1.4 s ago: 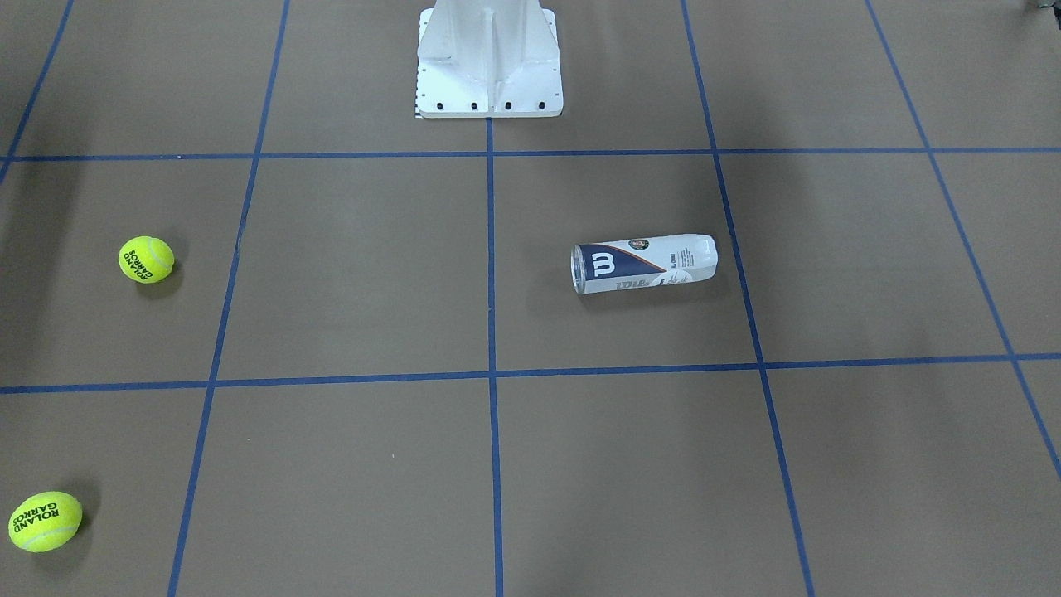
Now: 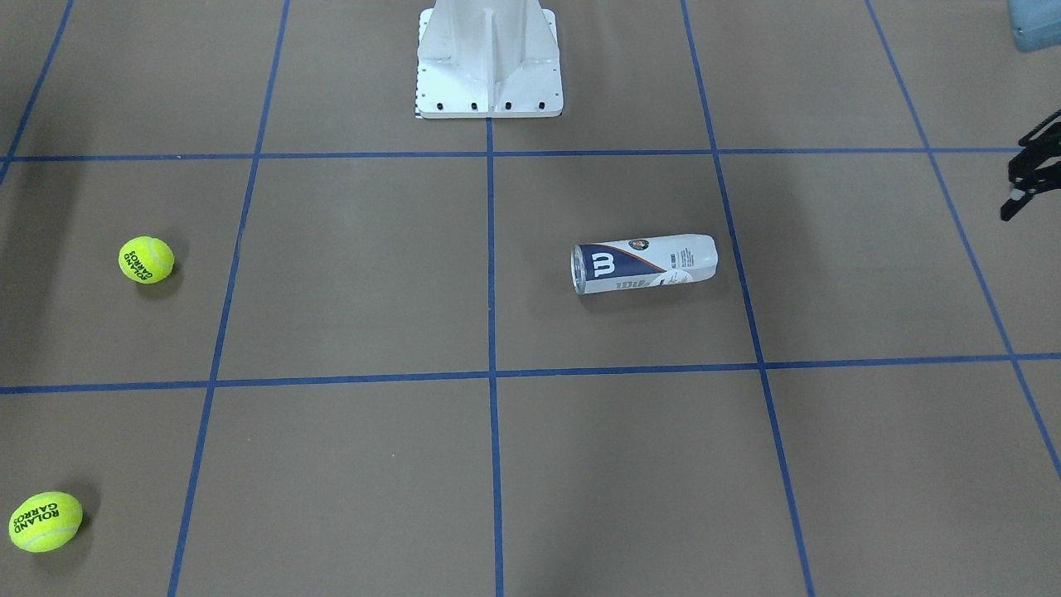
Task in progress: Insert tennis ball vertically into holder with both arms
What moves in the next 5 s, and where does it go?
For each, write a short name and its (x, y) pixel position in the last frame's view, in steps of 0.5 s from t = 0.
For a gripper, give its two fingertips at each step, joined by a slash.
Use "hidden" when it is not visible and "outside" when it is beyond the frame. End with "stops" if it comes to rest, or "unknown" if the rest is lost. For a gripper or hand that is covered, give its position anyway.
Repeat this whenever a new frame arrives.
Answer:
robot's left gripper: outside/(1001, 218) (825, 256)/(765, 202) (653, 236)/(620, 179) (598, 239)/(578, 193) (594, 250)/(577, 205) (592, 265)/(576, 221) (582, 276)/(571, 233) stops

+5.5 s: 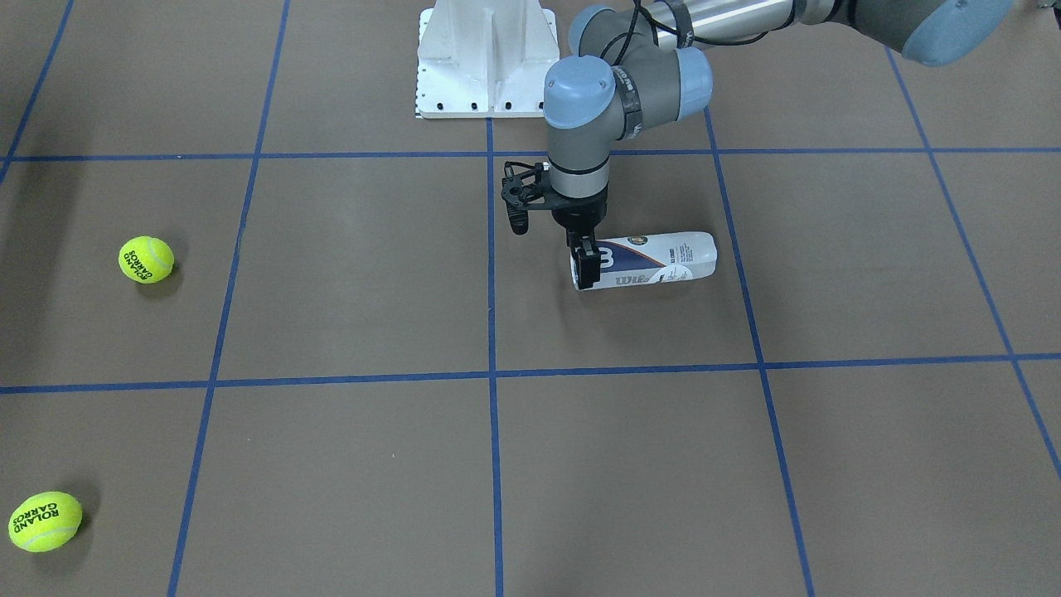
white and blue tennis ball can: (645, 260) (637, 259) (611, 255) (534, 240) (521, 253) (522, 273) (522, 280) (521, 284) (521, 288) stops
robot's left gripper: (584, 285)/(574, 244) (580, 283)/(570, 249) (563, 271)/(546, 235) (510, 250)/(470, 214) (522, 262)/(467, 221) (559, 268)/(502, 230) (551, 254)/(498, 222) (550, 266)/(498, 237) (546, 270)/(494, 242) stops

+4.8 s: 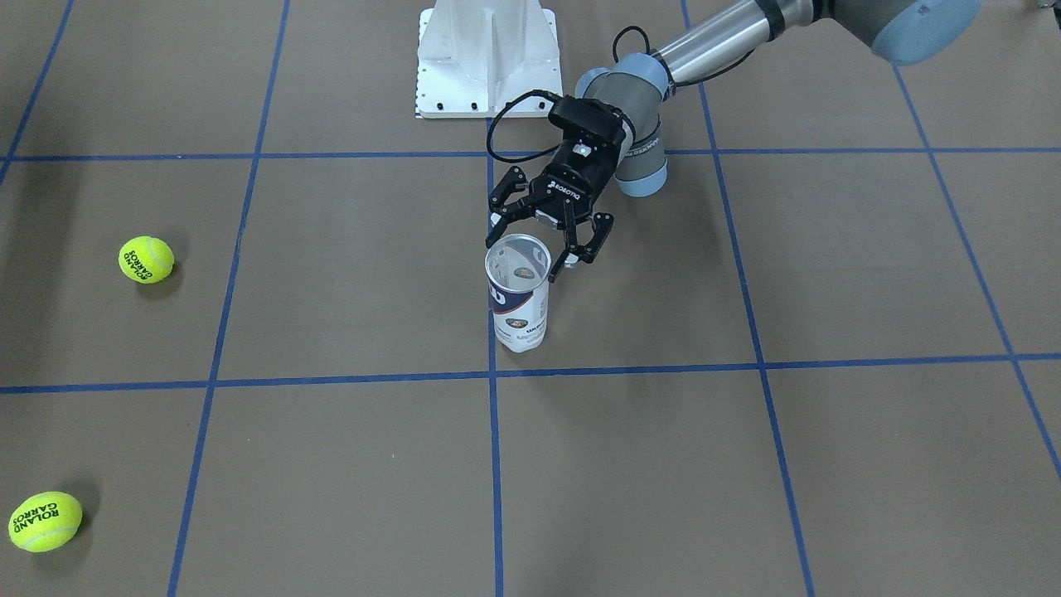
robot's left gripper: (545, 277)/(491, 247) (547, 274)/(485, 240) (536, 245)/(468, 206) (535, 181)/(455, 137) (586, 197)/(498, 156) (626, 219)/(534, 182) (653, 258)/(556, 226) (680, 309)/(582, 282) (729, 336)/(640, 311) (758, 327)/(678, 307) (679, 305)/(611, 286)
robot's right gripper: outside outside outside outside outside (29, 261)/outside (110, 264)/(42, 277) (113, 262)/(46, 274) stops

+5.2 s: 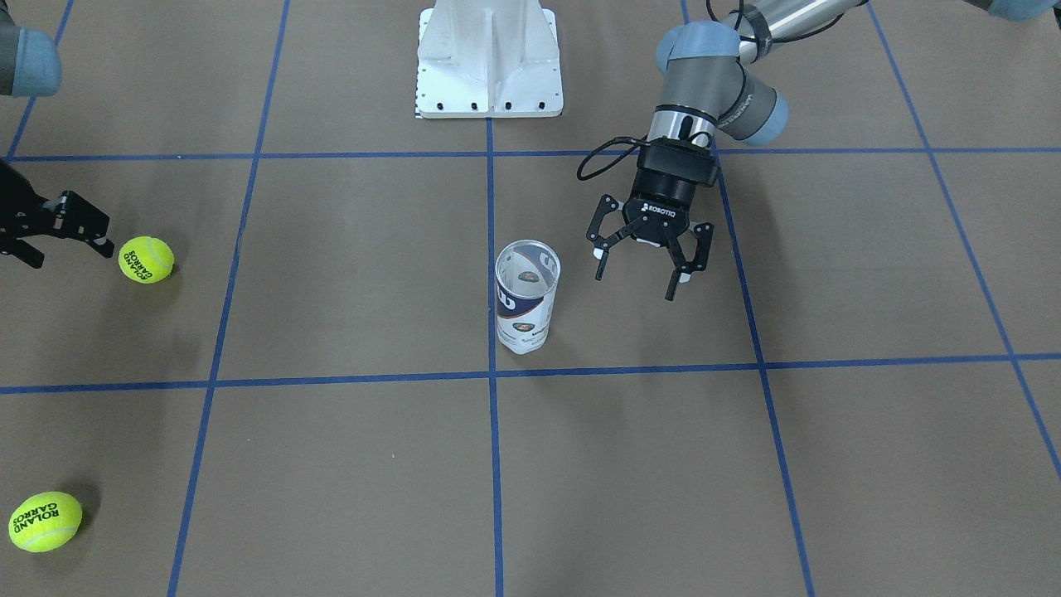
yellow tennis ball: (146, 259) (146, 259) (146, 259) (138, 259) (127, 261) (117, 262) (120, 265) stops
robot's left gripper: (665, 300)/(601, 281) (661, 297)/(597, 278) (663, 298)/(599, 279) (664, 298)/(600, 279) (664, 298)/(601, 279) (653, 287)/(593, 267) (613, 269)/(556, 248) (572, 279)/(515, 258) (568, 282)/(509, 262) (566, 286)/(507, 265) (558, 298)/(499, 279)
robot's right gripper: (112, 255)/(47, 265) (161, 243)/(100, 255) (181, 246)/(122, 258) (185, 252)/(127, 265) (162, 260)/(119, 271) (143, 257)/(99, 270) (148, 261)/(105, 274) (157, 264)/(113, 279) stops

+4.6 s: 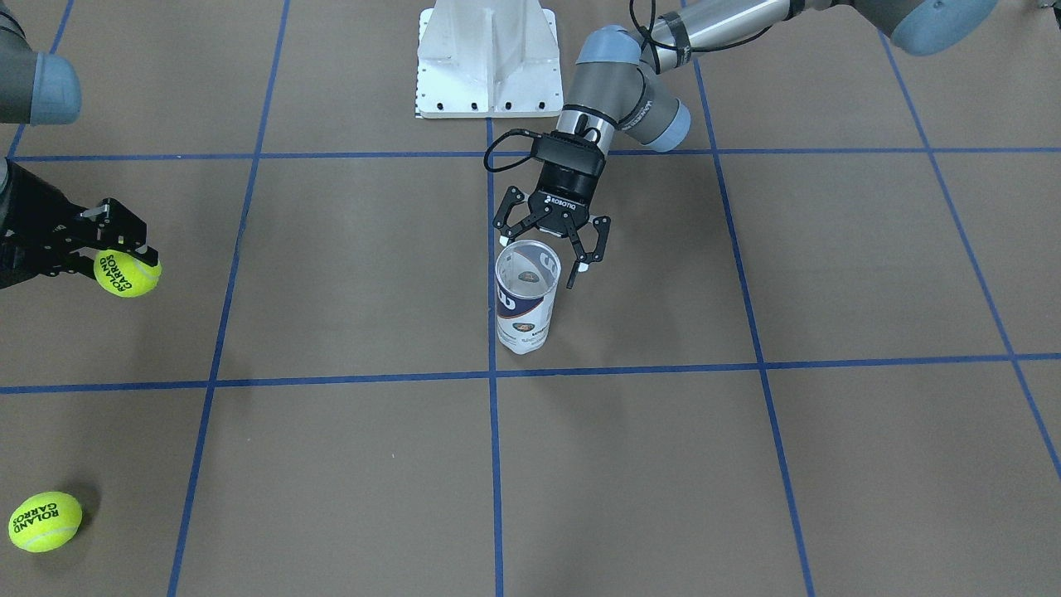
yellow tennis ball: (126, 270) (125, 269) (125, 267) (139, 263) (188, 248) (297, 229) (407, 209) (458, 214) (477, 231) (496, 248) hidden
robot's left gripper: (565, 287)/(506, 267) (557, 302)/(497, 282) (562, 314)/(502, 295) (548, 321)/(489, 303) (543, 322)/(484, 304) (543, 321)/(484, 303) (538, 322)/(483, 305) stops
robot's right gripper: (156, 264)/(113, 279) (156, 264)/(112, 279) (152, 261)/(109, 278) (169, 257)/(124, 276) (223, 240)/(173, 261) (343, 211)/(292, 234) (449, 200)/(395, 223) (504, 194)/(450, 217) (524, 217)/(470, 237) (528, 243)/(475, 261) (533, 244)/(481, 262)

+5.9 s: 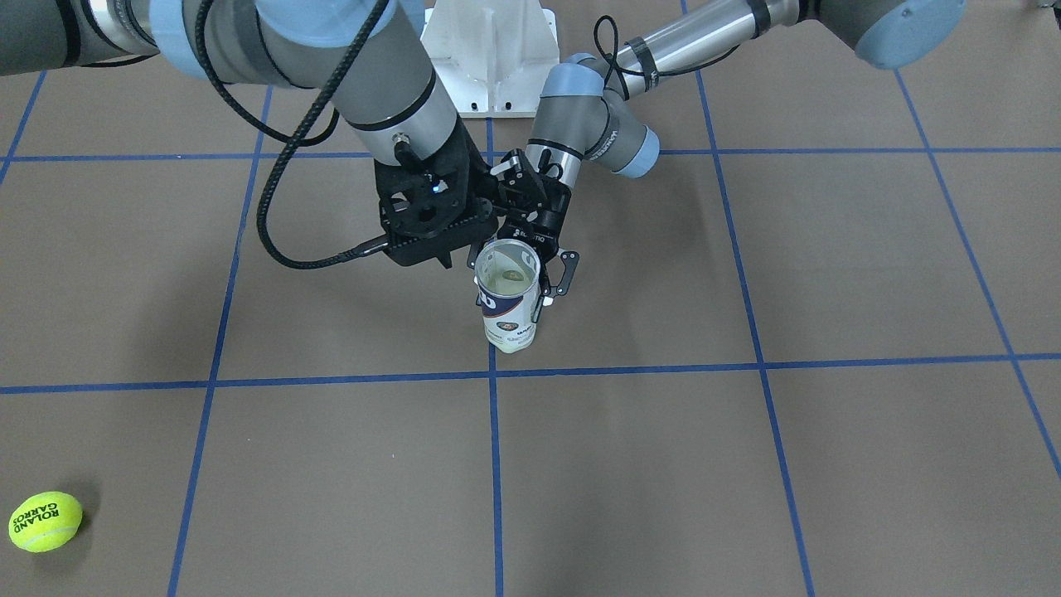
yellow tennis ball: (45, 521) (45, 521) (45, 521) (45, 521) (45, 521) (45, 521) (48, 527) (55, 538) (105, 521) (328, 394) (444, 327)
robot's right gripper: (527, 239)/(451, 266) (394, 317)/(311, 344) (252, 396)/(162, 425) (97, 497)/outside (54, 532)/outside (84, 517)/outside (92, 506)/(10, 544) (74, 526)/(12, 554) (130, 526)/(61, 553) (379, 394)/(319, 411) (516, 289)/(461, 306)

